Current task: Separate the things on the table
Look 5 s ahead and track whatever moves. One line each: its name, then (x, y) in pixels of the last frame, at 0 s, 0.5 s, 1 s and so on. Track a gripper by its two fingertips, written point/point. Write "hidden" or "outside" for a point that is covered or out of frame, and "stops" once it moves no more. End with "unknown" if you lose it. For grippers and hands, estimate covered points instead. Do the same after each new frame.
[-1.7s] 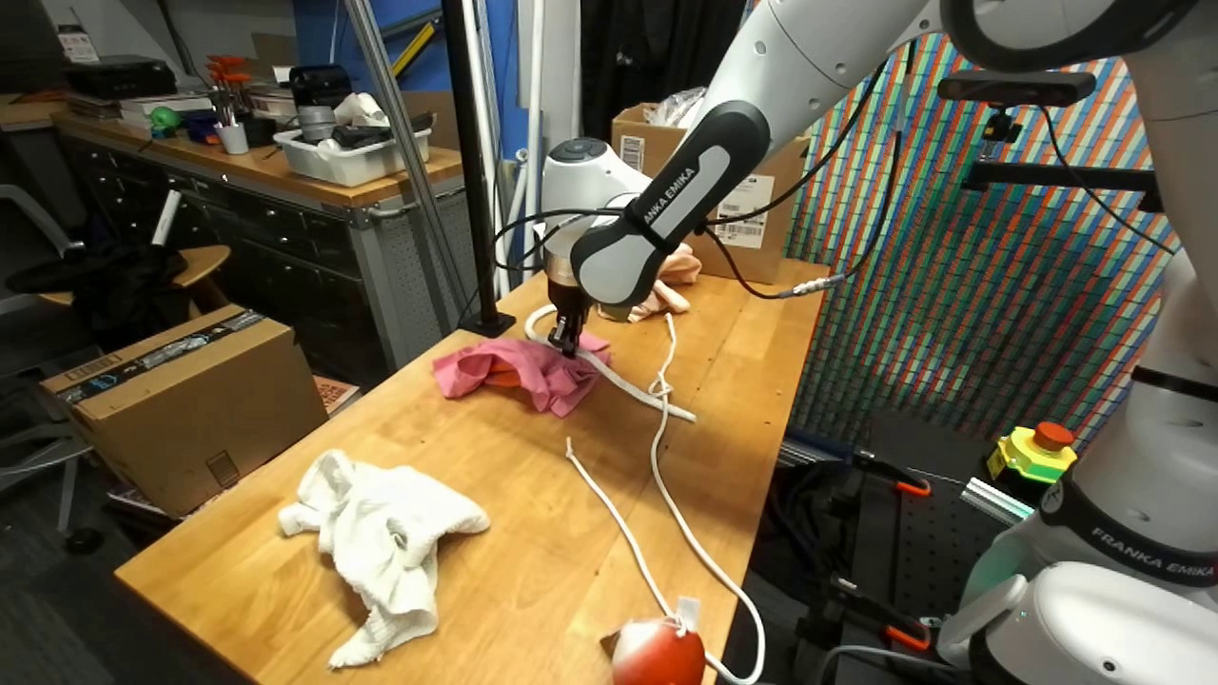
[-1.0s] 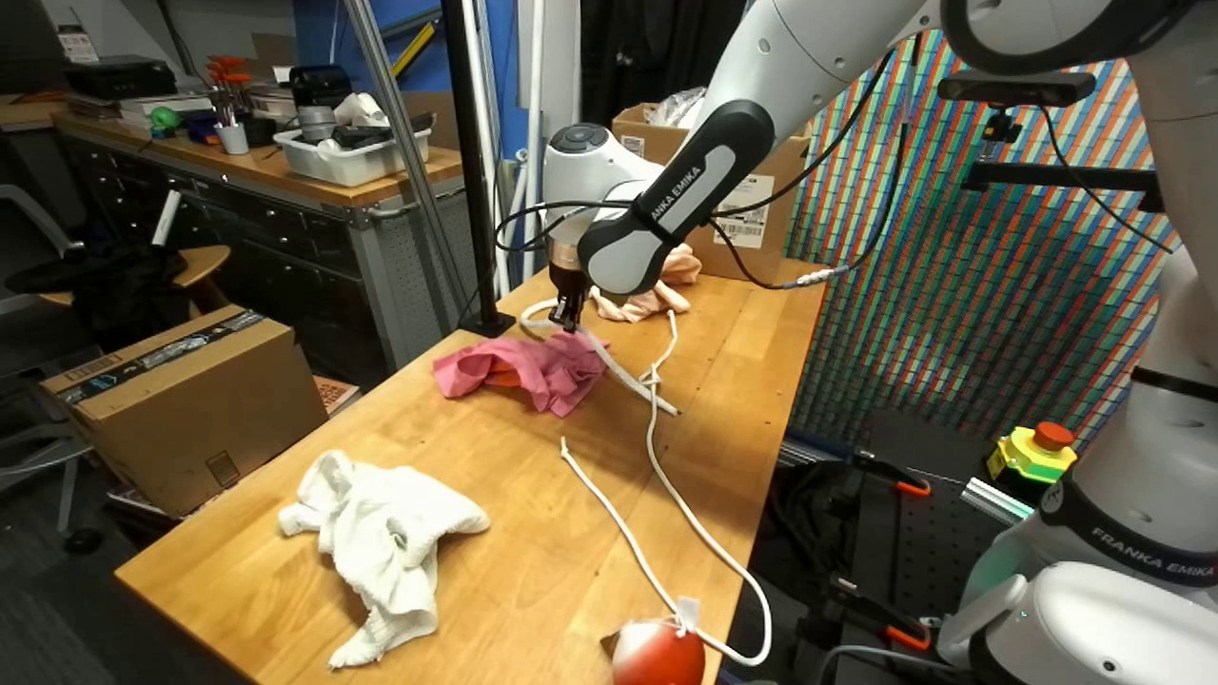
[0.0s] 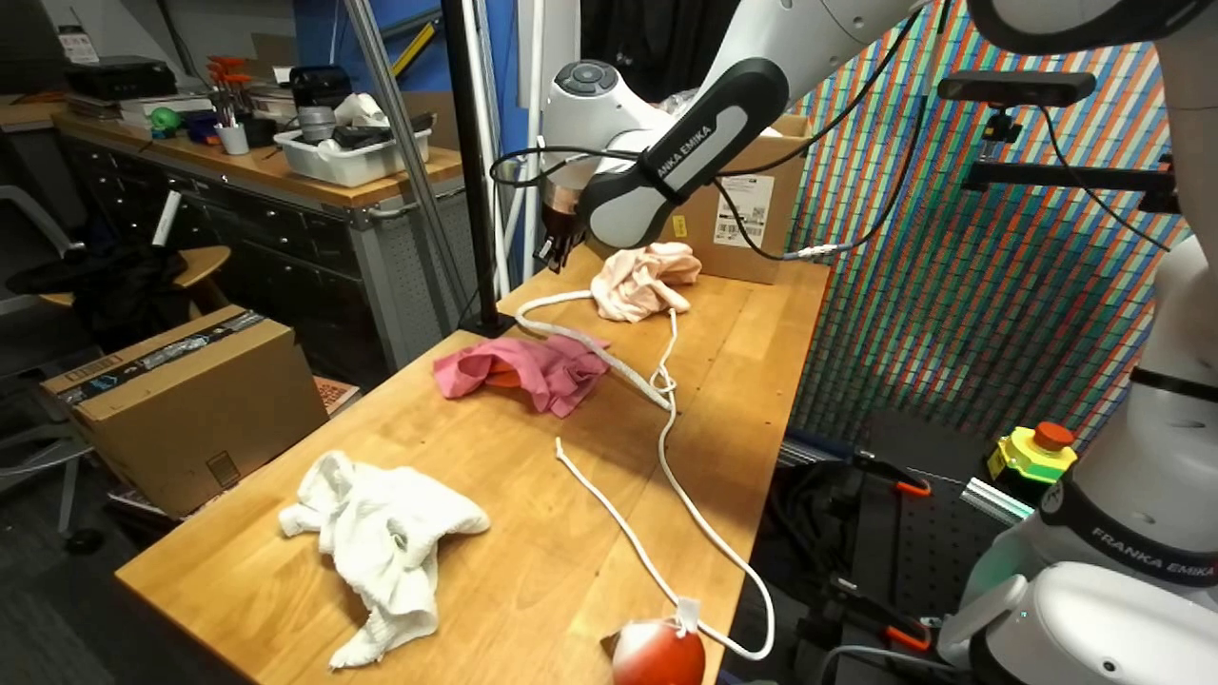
dark pink cloth: (523, 371) (523, 371) (523, 371) (524, 373) (525, 375) (525, 375) (521, 375) (508, 366) (486, 347) (470, 327) (523, 299)
gripper: (560, 263)/(554, 269) (568, 278)/(555, 297) (565, 307)/(545, 345) (563, 329)/(545, 366) (577, 352)/(557, 385) (581, 358)/(558, 384) (576, 365)/(561, 382) (566, 374)/(560, 381) (543, 358)/(536, 365) (518, 319)/(510, 324) (546, 282)/(538, 287)

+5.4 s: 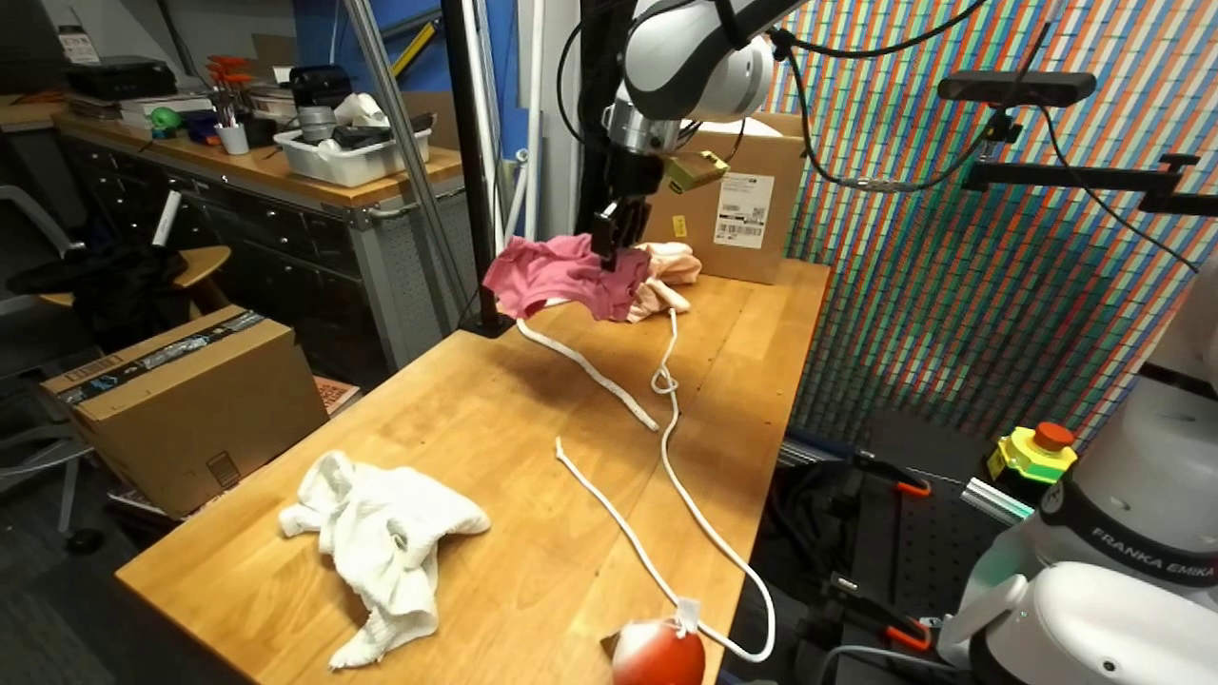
dark pink cloth: (565, 276) (655, 258) (721, 244) (757, 241) (781, 258) (796, 266) (784, 273) (778, 289) (773, 306) stops
gripper: (616, 268)/(610, 272) (700, 250)/(693, 253) (762, 235)/(753, 239) (788, 232)/(776, 236) (804, 241)/(791, 244) (817, 250)/(805, 253) (799, 260)/(787, 262) (787, 265)/(766, 267) (795, 258)/(750, 264) (757, 254)/(710, 263) (710, 276)/(664, 288)

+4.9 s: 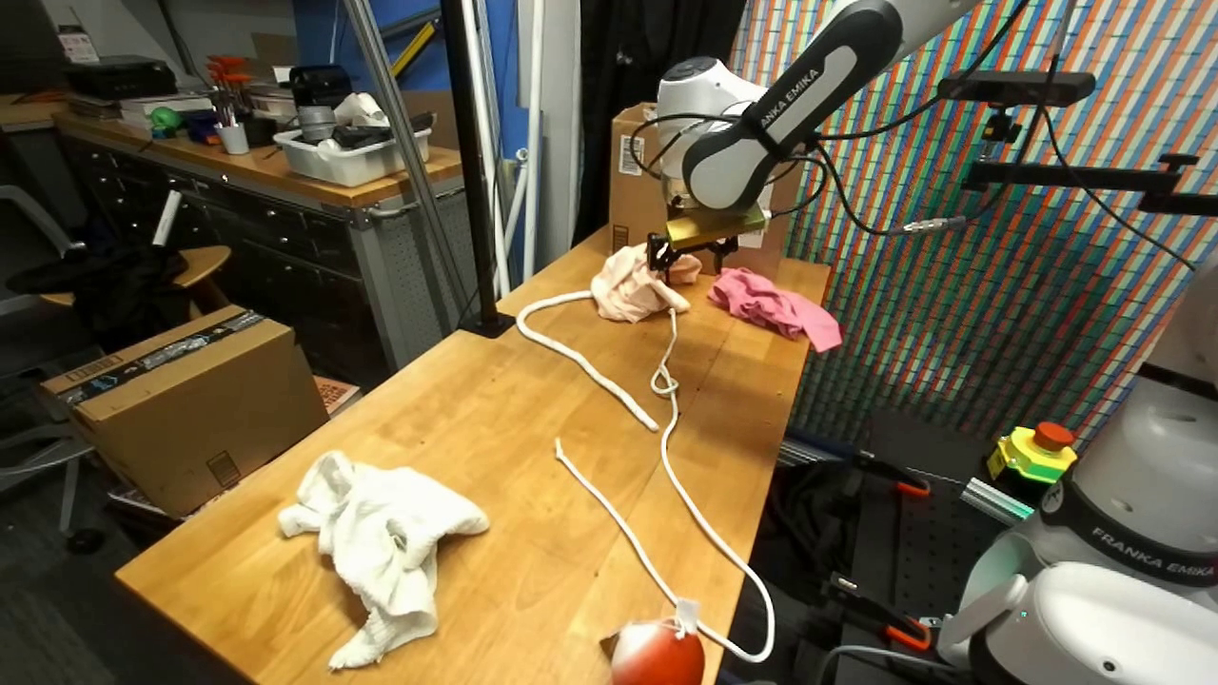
thin white rope: (674, 500) (674, 500) (674, 500) (674, 500) (674, 500) (674, 500) (674, 500) (678, 497) (682, 488) (684, 442) (681, 381)
gripper: (715, 270)/(668, 282) (700, 322)/(656, 336) (704, 346)/(664, 361) (700, 357)/(664, 374) (693, 368)/(659, 388) (684, 373)/(649, 395) (687, 370)/(652, 392) (674, 373)/(657, 383) (659, 361)/(655, 363) (647, 293)/(645, 294) (652, 215)/(649, 216)

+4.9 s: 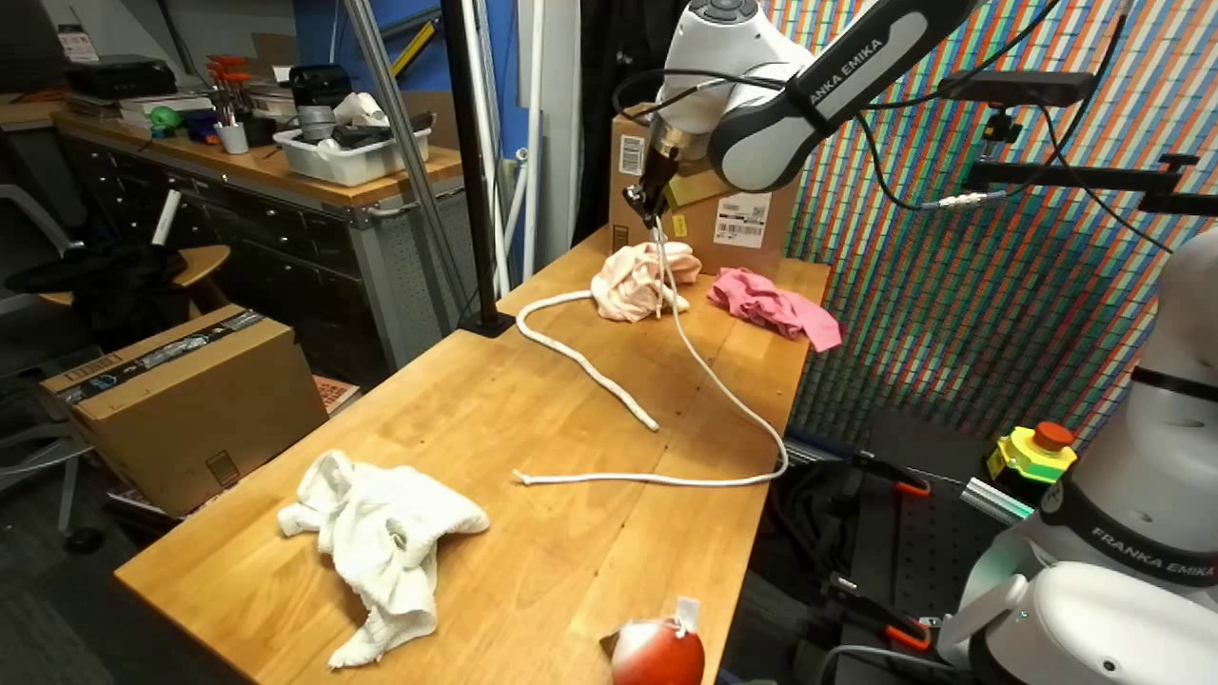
thin white rope: (681, 381) (676, 386) (671, 391) (669, 397) (671, 406) (675, 410) stops
gripper: (651, 222)/(648, 223) (653, 187)/(649, 188) (653, 188)/(650, 189) (654, 290)/(651, 291) (658, 379)/(656, 380) (698, 348)/(696, 350) (731, 366)/(730, 367) (724, 378)/(720, 384) (718, 354)/(705, 373) (667, 320)/(652, 344) (624, 305)/(617, 333)

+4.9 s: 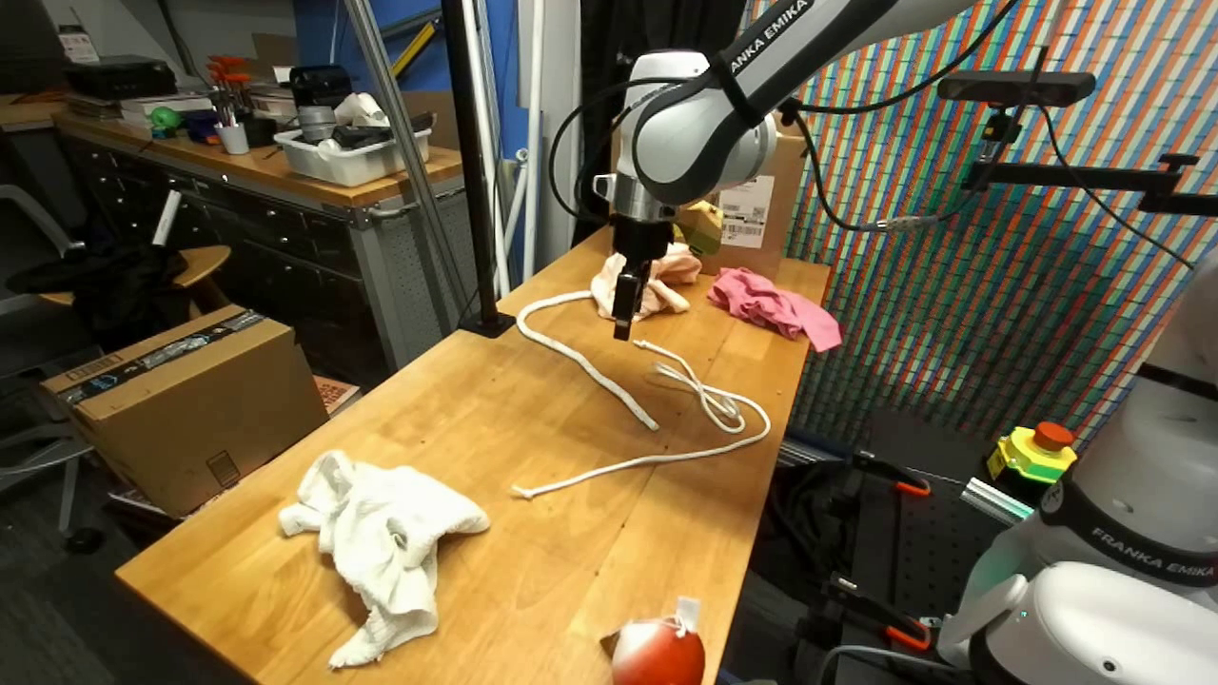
thick white rope: (577, 356) (577, 356) (577, 356) (577, 356) (577, 356) (577, 356) (577, 355) (574, 352) (558, 347) (537, 344) (518, 342)
gripper: (633, 310)/(623, 337) (601, 300)/(601, 328) (572, 311)/(572, 341) (553, 326)/(546, 357) (556, 328)/(545, 357) (560, 329)/(549, 357) (564, 336)/(555, 357) (557, 342)/(555, 348) (522, 326)/(521, 330) (489, 301)/(488, 305) (464, 289)/(462, 294)

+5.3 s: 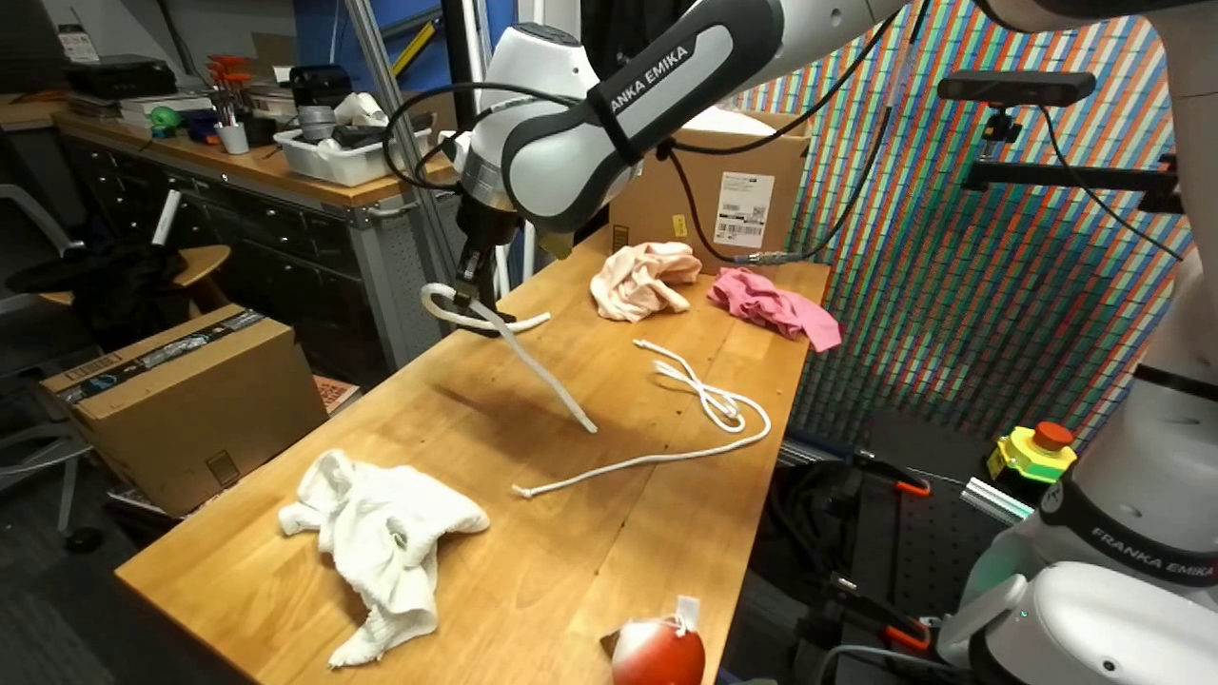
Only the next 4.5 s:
thick white rope: (508, 341) (524, 343) (529, 343) (523, 348) (527, 354) (529, 364) stops
gripper: (464, 299)/(462, 303) (503, 322)/(502, 327) (500, 316)/(500, 321) (488, 323)/(486, 329) (504, 312)/(495, 343) (505, 291)/(492, 334) (564, 280)/(556, 323) (674, 270)/(673, 307) (733, 275)/(731, 305) (746, 282)/(747, 319)

